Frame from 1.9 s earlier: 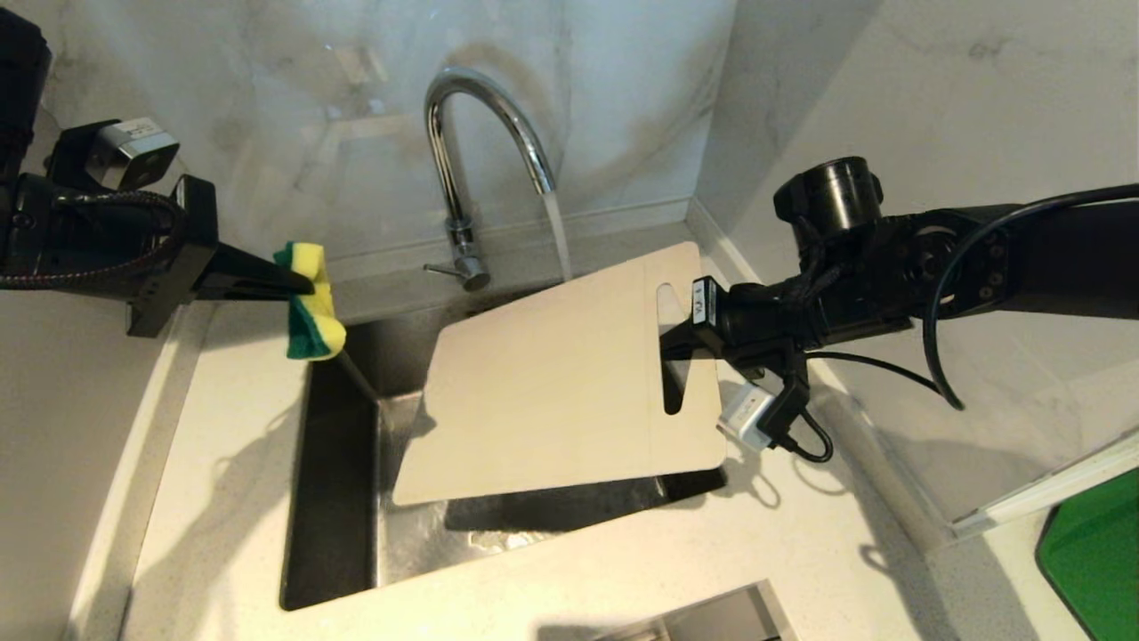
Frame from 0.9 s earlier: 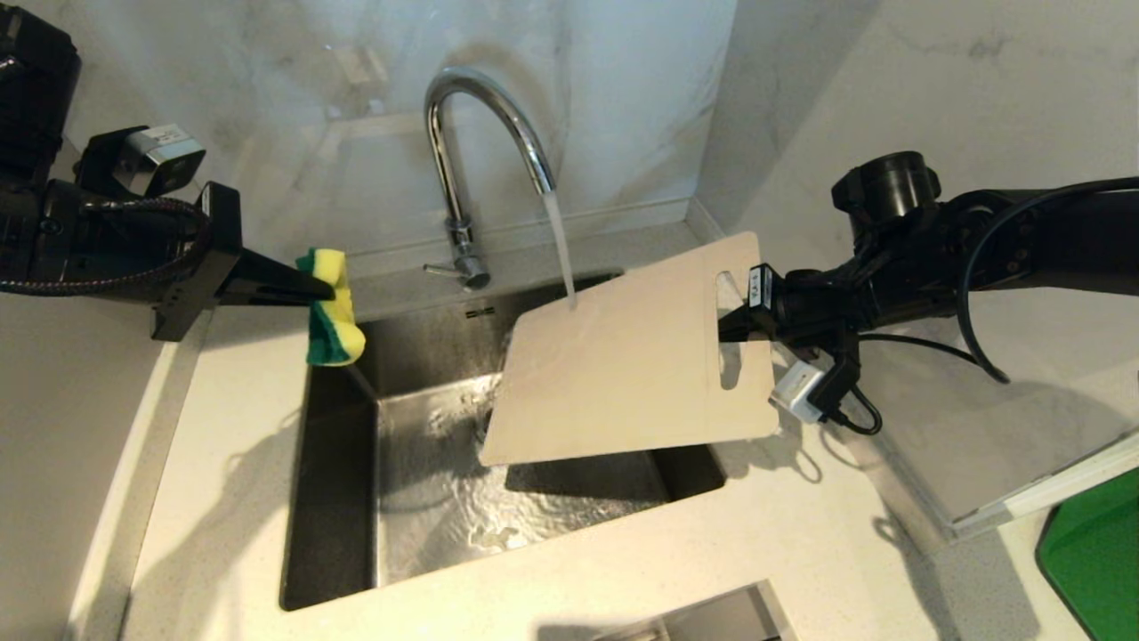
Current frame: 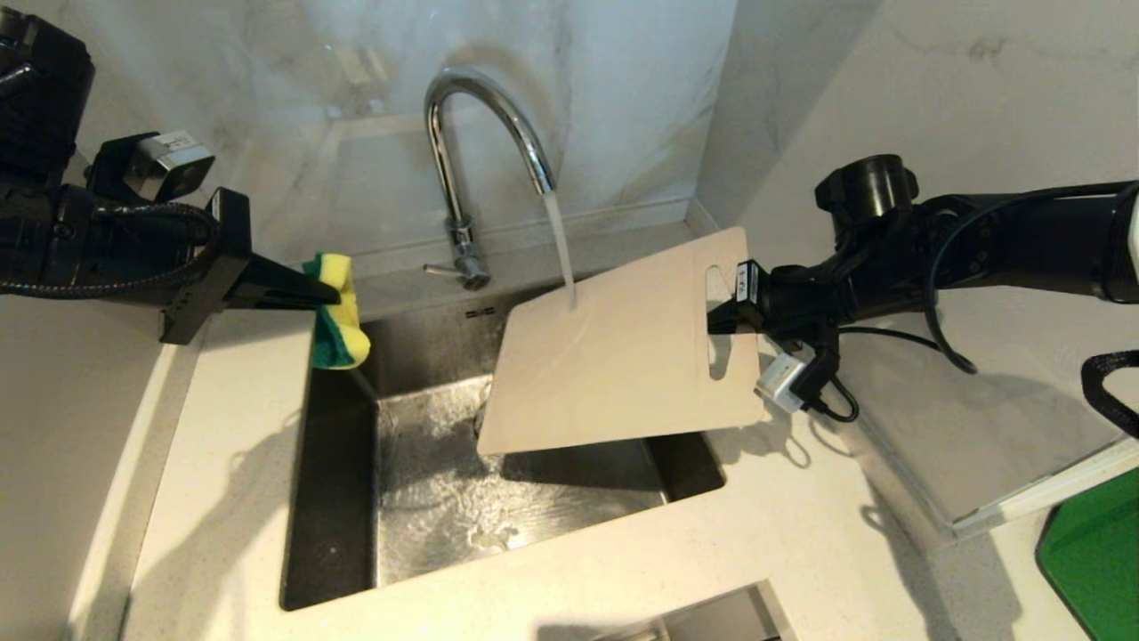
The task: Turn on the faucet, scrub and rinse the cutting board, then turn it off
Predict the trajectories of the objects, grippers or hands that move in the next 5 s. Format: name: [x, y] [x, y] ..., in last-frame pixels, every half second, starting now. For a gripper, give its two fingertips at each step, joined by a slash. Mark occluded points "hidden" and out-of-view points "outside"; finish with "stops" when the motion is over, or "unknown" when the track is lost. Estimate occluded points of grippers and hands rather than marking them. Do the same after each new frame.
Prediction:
beige cutting board: [625, 349] [611, 349] [594, 349] [577, 362] [563, 365] [566, 382] [569, 391] [529, 406] [500, 417] [487, 419] [496, 417]
yellow and green sponge: [336, 312] [336, 312] [336, 312] [336, 311] [335, 310] [335, 313] [344, 320] [393, 332] [432, 332] [461, 336] [469, 354]
robot's left gripper: [327, 304]/[328, 303] [326, 304]/[327, 302] [325, 304]/[327, 302] [325, 303]/[326, 302] [324, 302]/[325, 301] [324, 305]/[325, 303] [333, 312]/[334, 310] [385, 324]/[386, 323] [426, 323]/[428, 322] [456, 324]/[457, 323] [465, 350]/[466, 349]
robot's right gripper: [703, 328]/[699, 325] [680, 326]/[676, 323] [667, 327]/[663, 324] [649, 337]/[645, 334] [635, 339]/[631, 336] [639, 354]/[635, 351] [657, 375]/[652, 372] [622, 374]/[618, 370] [593, 382]/[588, 379] [583, 381]/[578, 377] [585, 377]/[580, 374]

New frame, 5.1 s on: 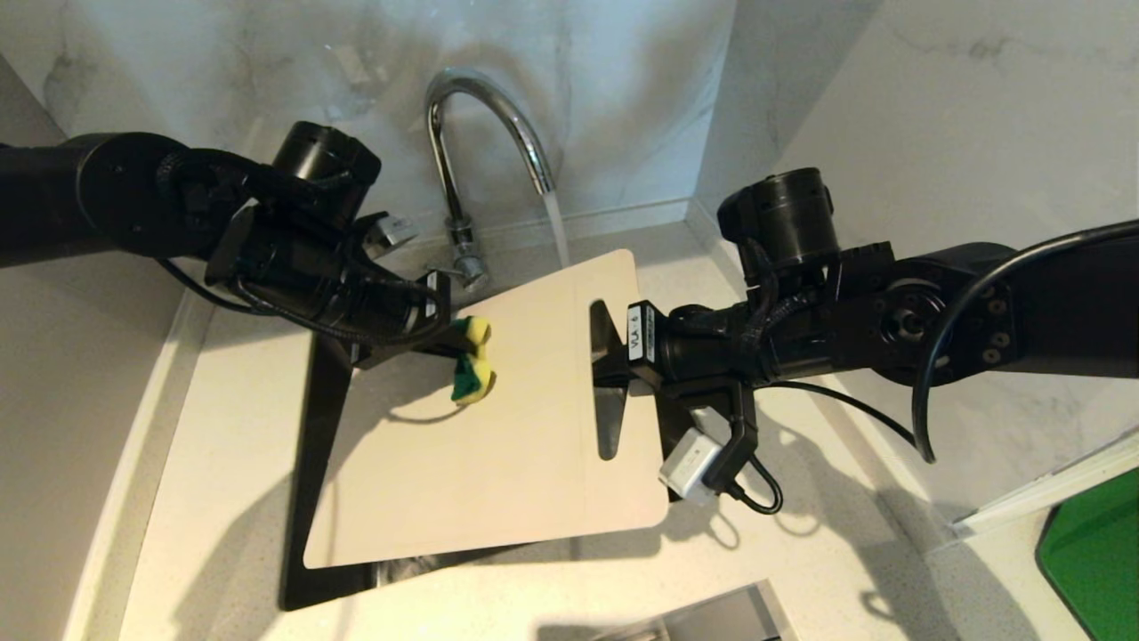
beige cutting board: [500, 417] [513, 415] [521, 409] [518, 407] [504, 411] [492, 427] [495, 440] [504, 436] [509, 432] [507, 427] [497, 424]
yellow and green sponge: [470, 360] [435, 381] [398, 419] [357, 422] [384, 336] [451, 282] [488, 313] [449, 346] [394, 376] [338, 399] [371, 379]
robot's left gripper: [463, 355]/[464, 354] [429, 378]/[430, 378] [391, 419]/[392, 419] [351, 429]/[352, 429] [354, 316]/[355, 315] [461, 269]/[462, 268] [489, 308]/[490, 307] [437, 345]/[438, 344] [385, 375]/[386, 374] [330, 399]/[331, 398] [328, 375]/[328, 374]

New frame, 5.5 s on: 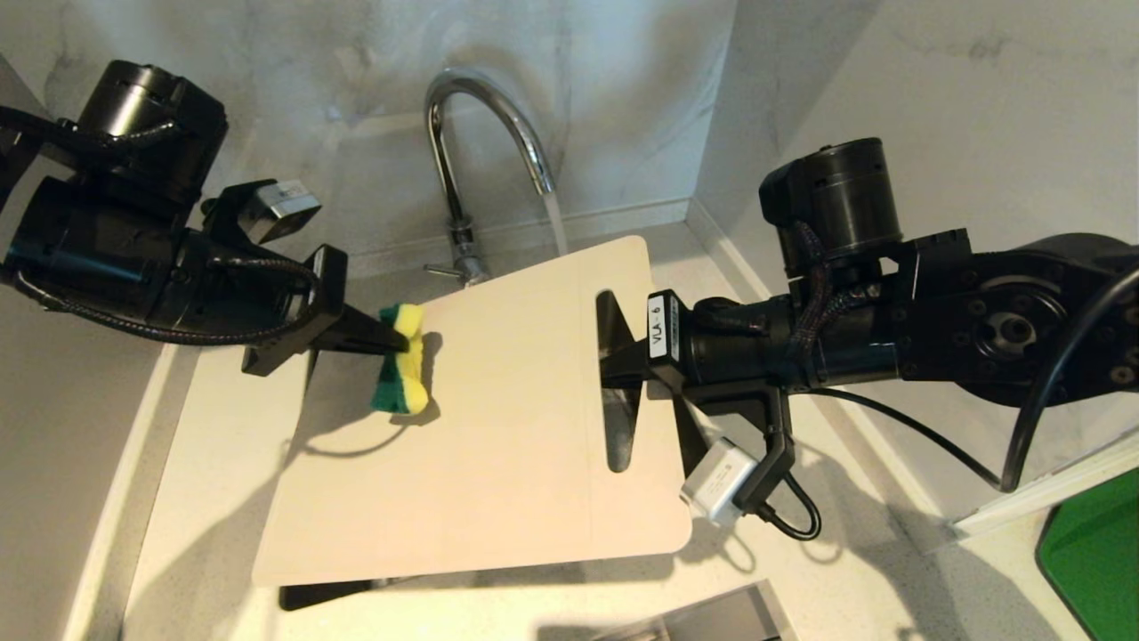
beige cutting board: [488, 422] [486, 417] [489, 417] [490, 408] [491, 400] [485, 390] [477, 381] [482, 374] [501, 370] [514, 369] [515, 366]
yellow and green sponge: [400, 360] [423, 415] [420, 449] [367, 466] [313, 484] [348, 462] [396, 433] [416, 435] [403, 469] [363, 487] [295, 496]
robot's left gripper: [396, 352]/[397, 351] [419, 404]/[421, 404] [413, 440]/[415, 440] [375, 476]/[377, 476] [306, 477]/[307, 477] [277, 453]/[279, 452] [365, 404]/[367, 403] [447, 445]/[449, 444] [418, 475]/[420, 474] [356, 479]/[358, 478] [286, 493]/[287, 492]
robot's right gripper: [593, 378]/[588, 374] [593, 374]/[587, 371] [593, 374]/[588, 371] [588, 362]/[583, 358] [587, 364]/[583, 360] [589, 365]/[584, 361] [593, 359]/[588, 355] [593, 348]/[589, 344] [606, 344]/[602, 340] stops

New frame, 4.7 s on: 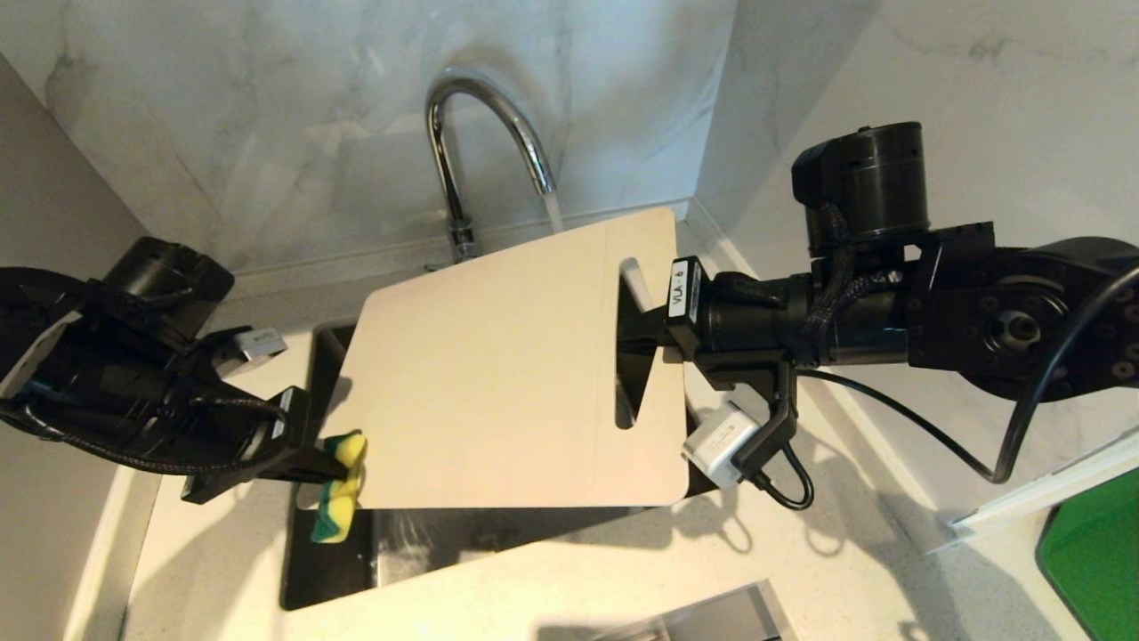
beige cutting board: [516, 369] [514, 365] [507, 361] [515, 345] [523, 342] [533, 343] [542, 344] [565, 372] [590, 405] [619, 438] [685, 458]
yellow and green sponge: [338, 486] [277, 496] [267, 431] [224, 369] [212, 348] [207, 339] [202, 329] [196, 318] [190, 306] [186, 297] [193, 314]
robot's left gripper: [333, 480]/[335, 479] [270, 493]/[271, 492] [260, 423]/[261, 422] [212, 355]/[213, 354] [197, 349]/[197, 347] [198, 346]/[199, 344] [192, 322]/[193, 321] [180, 292]/[181, 291] [169, 280]/[170, 279] [177, 291]/[178, 289] [179, 304]/[180, 302]
robot's right gripper: [608, 341]/[603, 337] [615, 336]/[610, 332] [624, 337]/[620, 332] [645, 320]/[641, 314] [660, 293]/[657, 286] [674, 296]/[671, 288] [679, 323]/[677, 316] [686, 348]/[684, 341] [731, 386]/[730, 378] [772, 415]/[771, 407] [820, 461]/[819, 453]

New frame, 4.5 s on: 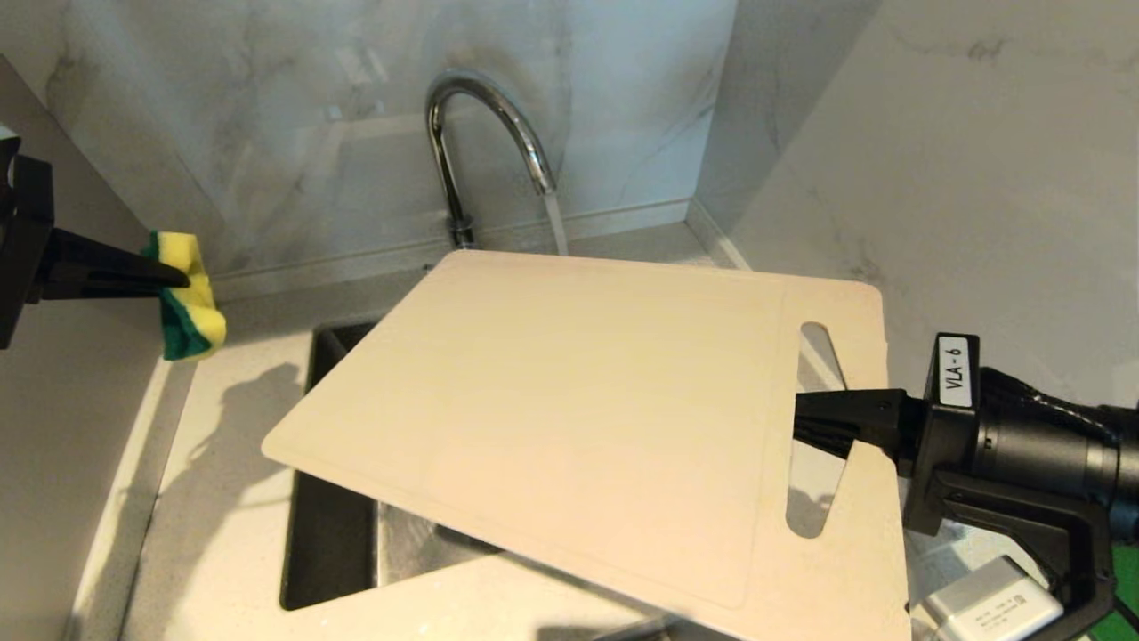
beige cutting board: [614, 436] [681, 456] [747, 476] [783, 488] [798, 494] [808, 501] [785, 508] [773, 512] [762, 507] [731, 513] [733, 522]
yellow and green sponge: [185, 296] [192, 313] [200, 330] [207, 339] [214, 342] [223, 346] [254, 347] [287, 342] [326, 347] stops
robot's left gripper: [176, 290]/[177, 289] [179, 303]/[180, 301] [191, 322]/[192, 321] [200, 333]/[201, 331] [204, 336]/[205, 335] [216, 339]/[217, 338] [247, 341]/[248, 339] [279, 335]/[280, 333] [317, 340]/[318, 338] stops
robot's right gripper: [768, 411]/[767, 403] [818, 457]/[817, 449] [851, 517]/[850, 508] [889, 522]/[888, 513] [901, 528]/[900, 519] [891, 588]/[889, 576] outside outside outside outside outside

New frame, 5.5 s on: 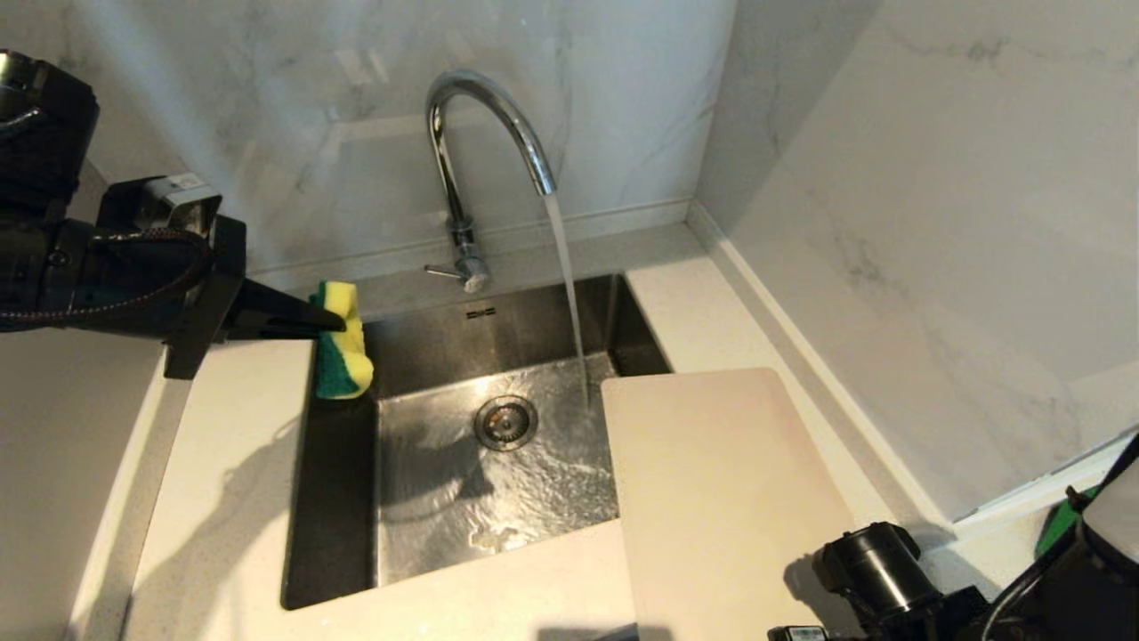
yellow and green sponge: [340, 340] [355, 343] [361, 346] [364, 345] [364, 343] [355, 336] [337, 325] [316, 335] [295, 348] [277, 354] [266, 357]
robot's left gripper: [331, 332]/[332, 331] [347, 335]/[348, 334] [352, 341]/[353, 340] [356, 339]/[357, 337] [357, 338]/[359, 336] [348, 328]/[349, 327] [329, 317]/[330, 315] [307, 323]/[308, 322] [286, 340]/[287, 338] [269, 347]/[270, 346] [256, 351]/[258, 350]
robot's right gripper: outside outside outside outside outside outside outside/[736, 623] outside/[737, 571] [788, 501]/[788, 499] [903, 407]/[905, 406] [1082, 469]/[1085, 469]

